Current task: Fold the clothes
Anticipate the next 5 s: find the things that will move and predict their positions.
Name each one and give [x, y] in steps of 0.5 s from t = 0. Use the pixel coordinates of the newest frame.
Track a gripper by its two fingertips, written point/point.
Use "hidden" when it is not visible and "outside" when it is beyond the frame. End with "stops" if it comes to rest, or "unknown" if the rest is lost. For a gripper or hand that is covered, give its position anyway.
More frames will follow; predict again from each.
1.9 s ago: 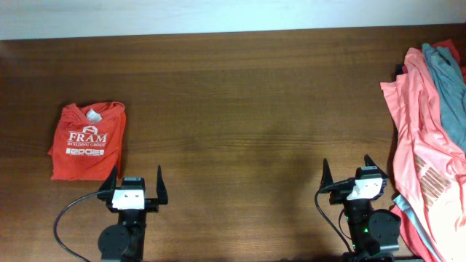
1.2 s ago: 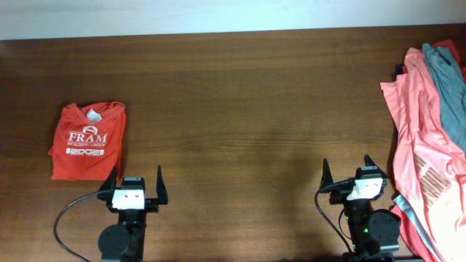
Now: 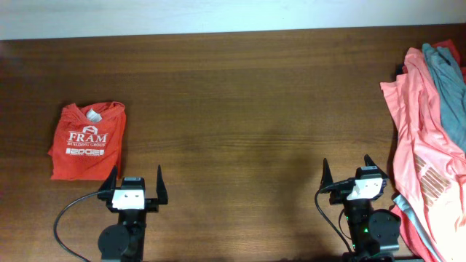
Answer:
pink t-shirt: [430, 151] [430, 151] [430, 151] [430, 151] [430, 151] [430, 151] [430, 151] [430, 151] [430, 151] [430, 151] [375, 132]
robot's left gripper: [116, 167]/[157, 167] [116, 167]/[157, 167] [116, 167]/[157, 167] [119, 166]/[159, 167] [123, 165]/[162, 165] [121, 146]/[161, 145] [123, 133]/[163, 132] stops
robot's right gripper: [326, 160]/[365, 156] [326, 160]/[365, 156] [326, 160]/[365, 156] [326, 160]/[365, 156] [332, 161]/[371, 161] [339, 139]/[381, 140] [415, 132]/[452, 153] [457, 169]/outside [465, 174]/outside [449, 169]/[450, 169] [325, 125]/[325, 125]

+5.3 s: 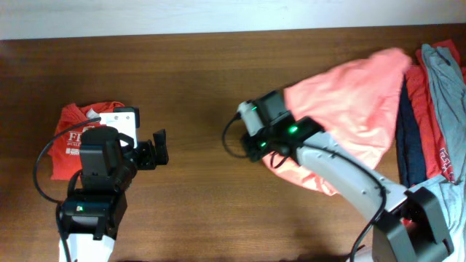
pink t-shirt: [342, 121] [327, 126] [325, 126] [315, 124] [276, 115] [244, 107] [244, 107] [244, 107] [241, 107] [236, 108] [236, 108]
robot's left gripper: [123, 133]/[163, 132] [143, 129]/[181, 131] [213, 147]/[243, 151] [232, 154]/[232, 154] [150, 84]/[163, 81] [158, 108]/[190, 104] [177, 107]/[203, 109] [189, 107]/[189, 107] [129, 102]/[129, 102] [121, 114]/[121, 114] [121, 114]/[121, 114]
robot's right gripper: [244, 145]/[249, 142] [292, 106]/[311, 102] [341, 110]/[364, 111] [341, 111]/[364, 111] [341, 113]/[364, 113] [341, 114]/[364, 114] [341, 114]/[364, 115] [342, 114]/[363, 114] [339, 115]/[359, 115] [316, 135]/[333, 136] [305, 134]/[315, 134]

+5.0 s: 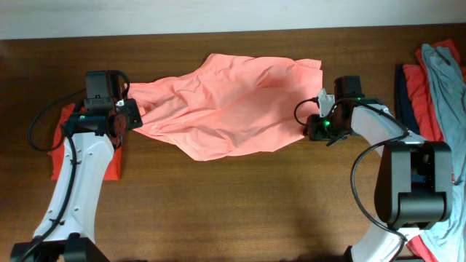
pink t-shirt: [236, 108] [237, 107] [238, 106] [235, 107] [235, 107] [236, 108] [237, 108] [249, 130] [264, 159] [268, 52] [262, 86]
robot's left gripper: [121, 114]/[121, 114] [121, 114]/[121, 114] [122, 114]/[122, 114] [122, 114]/[122, 114] [122, 114]/[122, 114] [122, 114]/[122, 114] [119, 106]/[119, 106] [81, 98]/[81, 98] [104, 69]/[104, 69] [113, 4]/[113, 4] [140, 90]/[140, 90]
robot's right gripper: [305, 134]/[315, 134] [317, 151]/[317, 151] [340, 115]/[355, 117] [330, 134]/[344, 136] [324, 132]/[340, 134] [328, 138]/[328, 138] [350, 102]/[350, 102] [432, 85]/[433, 85] [400, 65]/[400, 65] [410, 14]/[411, 14] [381, 94]/[381, 94]

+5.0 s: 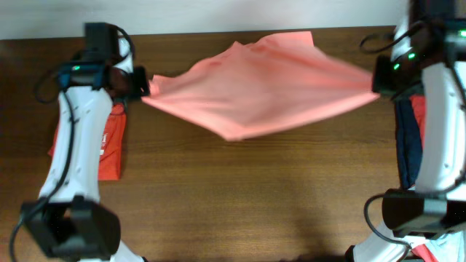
pink t-shirt: [262, 86] [253, 118] [254, 113] [255, 110] [254, 110] [253, 110] [253, 112] [252, 117] [252, 121] [251, 126] [251, 127]
robot's left gripper: [140, 90]/[140, 90] [147, 134]/[147, 134] [142, 132]/[142, 132] [145, 133]/[145, 133] [141, 136]/[141, 136] [140, 136]/[140, 136] [138, 137]/[142, 136] [132, 139]/[147, 135] [140, 133]/[140, 133] [140, 133]/[140, 133] [142, 139]/[142, 139]
robot's right gripper: [381, 94]/[381, 94] [365, 146]/[365, 146] [363, 134]/[363, 134] [359, 100]/[360, 100] [347, 98]/[348, 98] [339, 90]/[340, 90] [334, 102]/[348, 103] [331, 131]/[345, 132] [338, 144]/[338, 144] [341, 172]/[341, 172] [340, 171]/[341, 171]

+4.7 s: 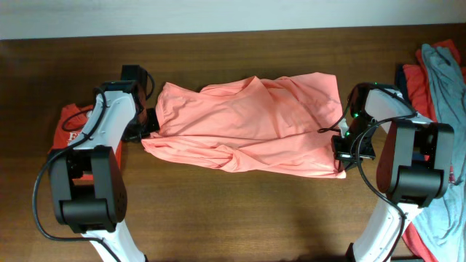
robot's left gripper: [141, 136]/[141, 136] [153, 131]/[153, 131] [155, 140]/[157, 139] [139, 115]/[154, 111] [160, 99]/[167, 97] [161, 104]/[168, 103] [157, 103]/[163, 101] [142, 104]/[149, 102] [140, 106]/[153, 102] [130, 89]/[151, 83] [131, 77]/[152, 73]
robot's right gripper: [340, 172]/[341, 172] [340, 171]/[341, 171] [340, 171]/[341, 171] [340, 171]/[341, 171] [340, 171]/[341, 171] [340, 171]/[341, 171] [340, 171]/[341, 171] [339, 171]/[340, 171] [341, 136]/[356, 138] [341, 94]/[359, 95] [338, 85]/[358, 87]

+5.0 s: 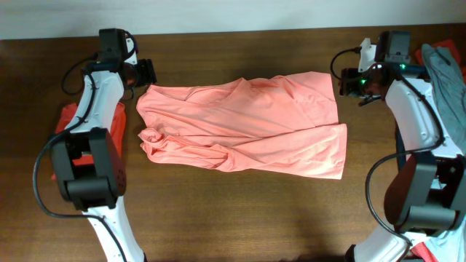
pink t-shirt: [247, 126] [247, 126] [247, 126] [247, 126] [247, 126] [249, 126] [253, 126] [254, 135] [255, 144] [253, 147] [252, 148]
robot's left gripper: [131, 77]/[152, 73] [148, 89]/[152, 88] [151, 91]/[151, 91] [152, 92]/[152, 92] [152, 92]/[152, 92] [151, 94]/[151, 94] [147, 92]/[147, 92] [141, 114]/[141, 114] [144, 128]/[144, 128] [144, 137]/[144, 137] [141, 139]/[142, 139]
robot's right gripper: [338, 85]/[358, 87] [338, 87]/[354, 89] [335, 74]/[347, 75] [317, 75]/[337, 76] [314, 75]/[318, 75] [325, 82]/[325, 82] [339, 81]/[339, 81] [358, 110]/[358, 110] [362, 123]/[362, 123] [360, 130]/[368, 131] [337, 127]/[342, 128]

